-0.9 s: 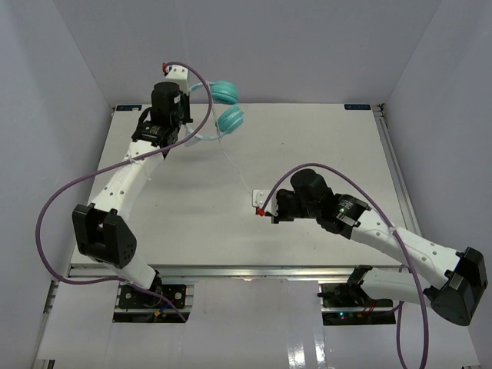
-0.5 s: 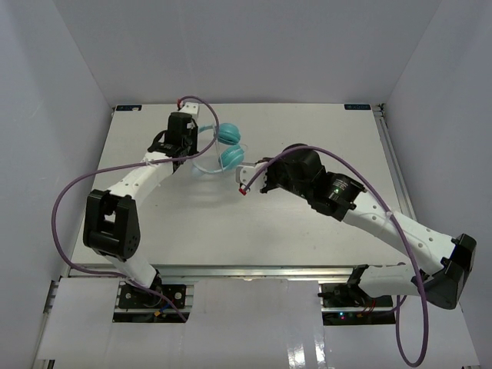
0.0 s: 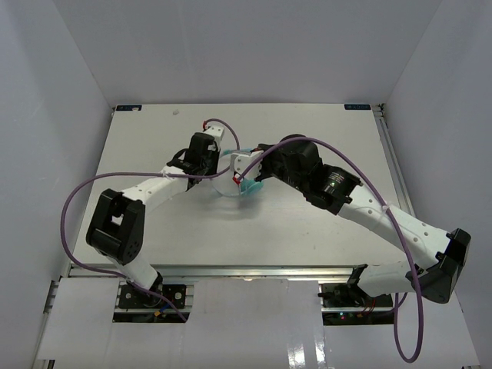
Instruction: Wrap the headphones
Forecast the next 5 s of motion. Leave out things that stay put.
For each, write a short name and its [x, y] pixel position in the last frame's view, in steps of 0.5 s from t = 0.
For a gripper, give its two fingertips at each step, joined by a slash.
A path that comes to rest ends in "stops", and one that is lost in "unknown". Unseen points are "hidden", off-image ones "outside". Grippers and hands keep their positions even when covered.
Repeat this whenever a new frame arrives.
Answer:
teal cat-ear headphones with white cable: [238, 172] [256, 188] [268, 199] [272, 199] [268, 188] [254, 175] [244, 171] [244, 168] [244, 163] [243, 154] [241, 147]
robot's left gripper: [213, 165]/[214, 166] [230, 174]/[231, 174] [246, 185]/[247, 186] [254, 188]/[254, 188] [247, 175]/[248, 175] [226, 165]/[227, 165] [219, 171]/[220, 171] [220, 166]/[221, 166] [221, 165]/[222, 165] [224, 163]/[225, 163] [219, 156]/[220, 155]
robot's right gripper: [258, 146]/[258, 146] [269, 139]/[269, 139] [274, 132]/[274, 132] [278, 141]/[278, 141] [281, 154]/[281, 154] [263, 177]/[263, 177] [252, 181]/[252, 181] [250, 179]/[250, 179] [250, 178]/[252, 180] [256, 179]/[259, 182] [261, 182]/[263, 186]

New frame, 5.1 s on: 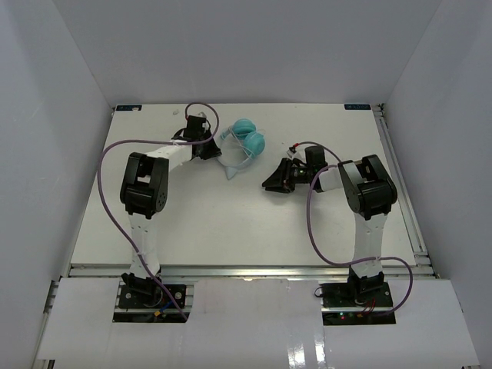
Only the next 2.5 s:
robot's left gripper: [219, 154]/[219, 154] [212, 157]/[215, 156] [206, 157]/[219, 153] [199, 157]/[218, 154] [191, 169]/[211, 174] [188, 181]/[207, 188]
robot's right gripper: [262, 184]/[265, 187] [267, 182]/[270, 186] [271, 180]/[274, 183] [279, 186]/[288, 186] [299, 191]/[316, 179] [321, 179]/[345, 170]

